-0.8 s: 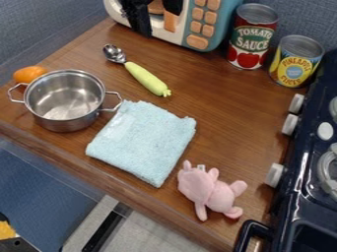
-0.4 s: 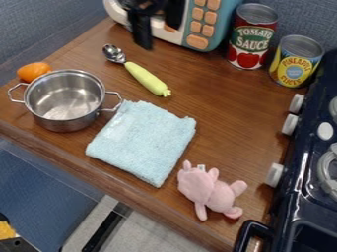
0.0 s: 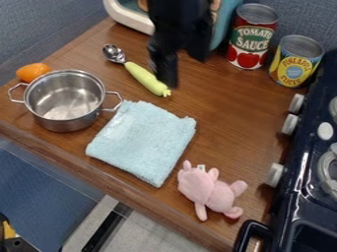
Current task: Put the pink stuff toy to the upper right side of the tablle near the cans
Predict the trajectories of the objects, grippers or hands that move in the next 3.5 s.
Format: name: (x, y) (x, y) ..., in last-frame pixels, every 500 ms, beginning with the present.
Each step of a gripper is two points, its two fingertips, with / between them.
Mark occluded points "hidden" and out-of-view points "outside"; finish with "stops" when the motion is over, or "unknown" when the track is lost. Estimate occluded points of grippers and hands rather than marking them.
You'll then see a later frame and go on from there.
pink stuffed toy: (210, 191) (210, 191) (210, 191) (210, 173) (235, 122) (260, 79) (261, 84) (262, 90)
black robot gripper: (168, 86)/(200, 59) (184, 161)/(217, 131) (190, 192)/(217, 167) (192, 176)/(212, 158) (218, 125)/(234, 110) (244, 83)/(256, 70) (245, 88)/(256, 73) (246, 92)/(255, 76)

